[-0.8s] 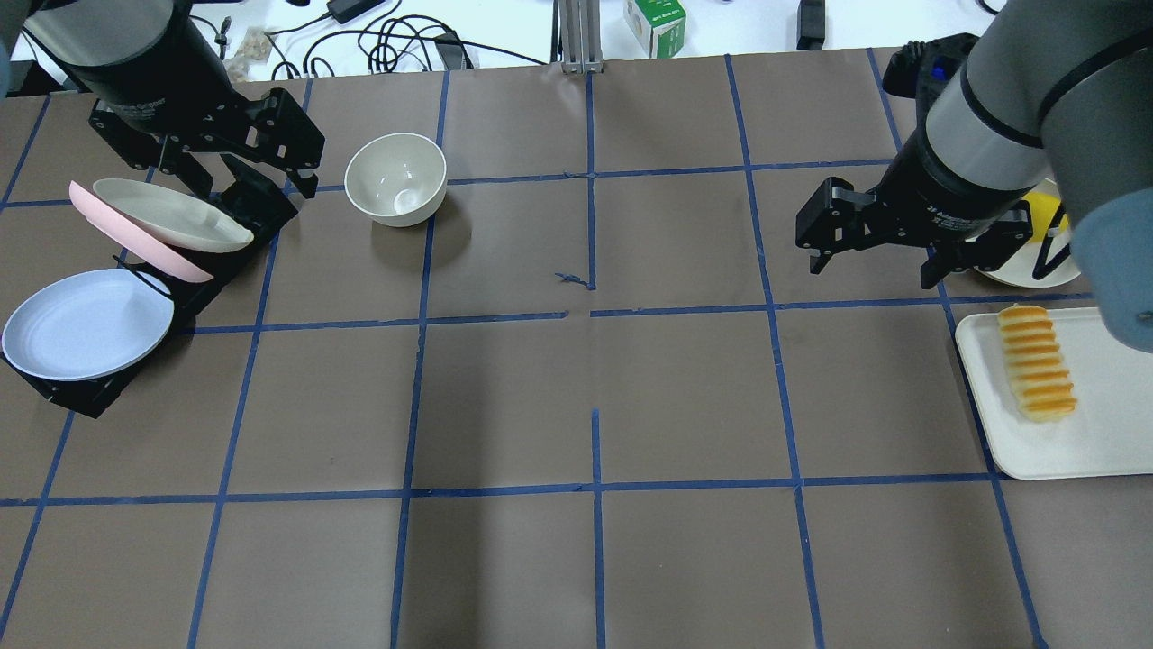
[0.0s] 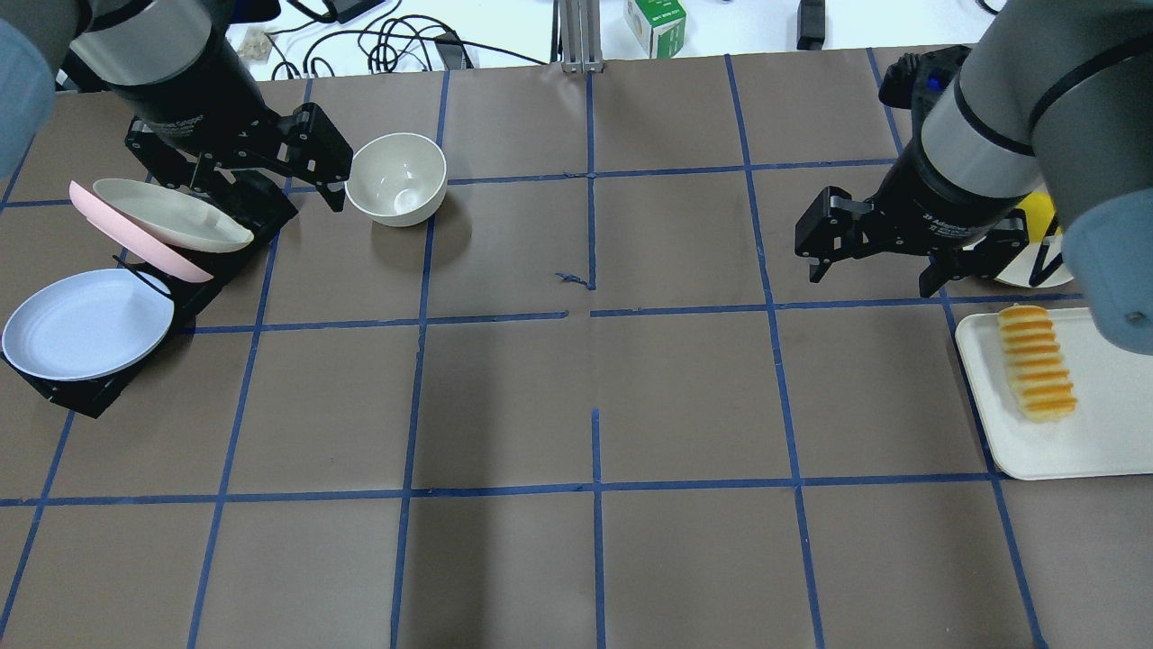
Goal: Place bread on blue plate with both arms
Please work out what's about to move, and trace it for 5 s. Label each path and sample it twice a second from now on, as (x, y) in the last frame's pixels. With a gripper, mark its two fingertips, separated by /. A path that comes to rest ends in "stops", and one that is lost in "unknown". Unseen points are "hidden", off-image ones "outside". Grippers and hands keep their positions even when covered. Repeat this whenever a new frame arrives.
blue plate: (86, 324) (86, 324) (86, 324) (86, 324) (86, 324) (86, 324) (88, 325) (83, 324) (55, 351) (132, 353) (245, 350)
striped bread loaf: (1036, 361) (1036, 361) (1036, 361) (1036, 361) (1036, 361) (1036, 361) (1036, 361) (1036, 361) (1036, 361) (1045, 368) (1007, 356)
robot's left gripper: (234, 213)/(328, 208) (105, 247)/(197, 225) outside/(54, 290) outside/(33, 331) outside/(42, 341) (13, 373)/(39, 359) (25, 365)/(25, 365) (1, 349)/(1, 349) outside (21, 377)/(21, 377) (297, 325)/(297, 325)
robot's right gripper: (815, 279)/(915, 293) (817, 290)/(915, 304) (856, 298)/(954, 311) (936, 304)/(1033, 309) (1001, 308)/(1089, 307) (1031, 322)/(1110, 321) (1033, 334)/(1106, 333) (1015, 338)/(1085, 343) (1007, 344)/(1073, 350) (1030, 356)/(1046, 357) (1053, 322)/(1067, 323)

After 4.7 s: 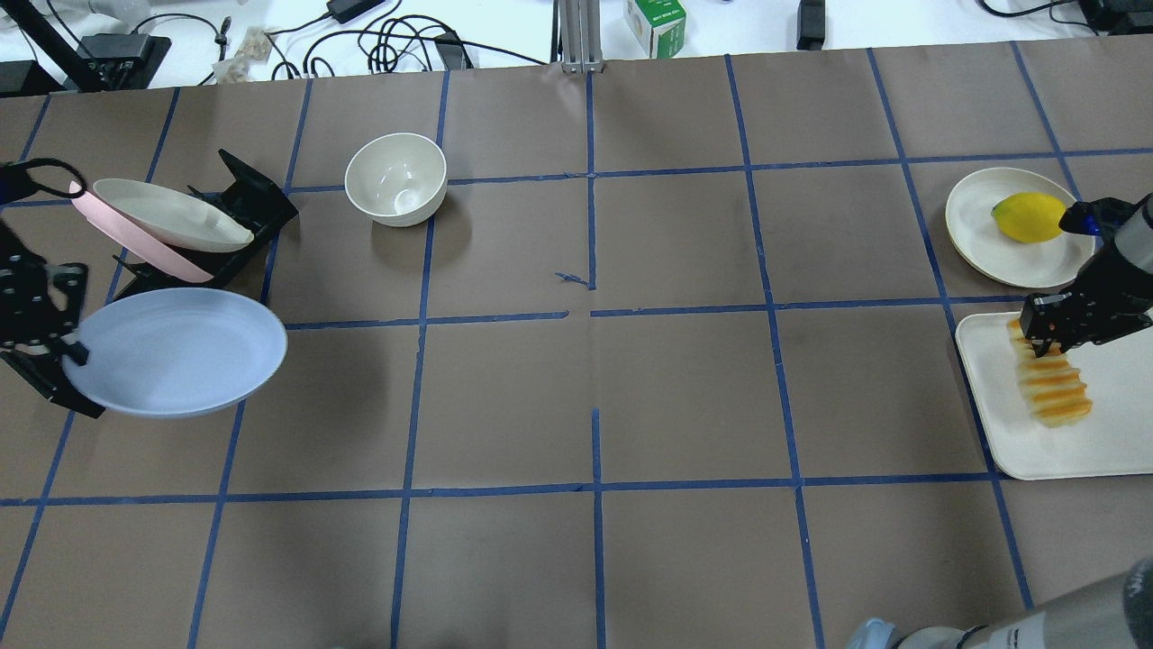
blue plate: (175, 352) (312, 349) (449, 346) (587, 343) (594, 346) stops
striped bread loaf: (1050, 371) (966, 341) (882, 310) (799, 280) (717, 295) (645, 314) (607, 336) (592, 360) (600, 365) (609, 361) (609, 361)
robot's left gripper: (156, 348)/(156, 348) (400, 317)/(400, 317) (507, 337)/(507, 337) (530, 364)/(530, 364) (488, 328)/(516, 319) (378, 250)/(452, 239) (281, 205)/(369, 202) (261, 197)/(351, 200) (265, 213)/(354, 217) stops
robot's right gripper: (1043, 342)/(1057, 343) (1040, 297)/(1051, 298) (899, 259)/(909, 259) (789, 254)/(799, 254) (685, 272)/(694, 273) (625, 288)/(634, 289) (592, 315)/(601, 316) (590, 343)/(599, 345) (575, 343)/(618, 352) (561, 311)/(626, 326) (608, 218)/(683, 237)

